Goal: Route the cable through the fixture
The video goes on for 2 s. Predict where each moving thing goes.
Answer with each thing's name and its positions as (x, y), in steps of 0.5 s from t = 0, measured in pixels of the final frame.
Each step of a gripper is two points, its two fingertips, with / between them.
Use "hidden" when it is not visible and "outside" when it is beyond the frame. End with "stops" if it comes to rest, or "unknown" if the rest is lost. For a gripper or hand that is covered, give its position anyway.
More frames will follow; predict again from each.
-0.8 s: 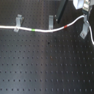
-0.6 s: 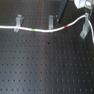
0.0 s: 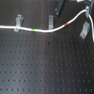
white cable: (58, 29) (57, 29) (56, 29) (55, 30) (54, 30)
robot gripper: (87, 17)/(89, 16) (86, 18)/(88, 17) (84, 19)/(86, 18) (83, 20)/(84, 19) (81, 21)/(82, 20)

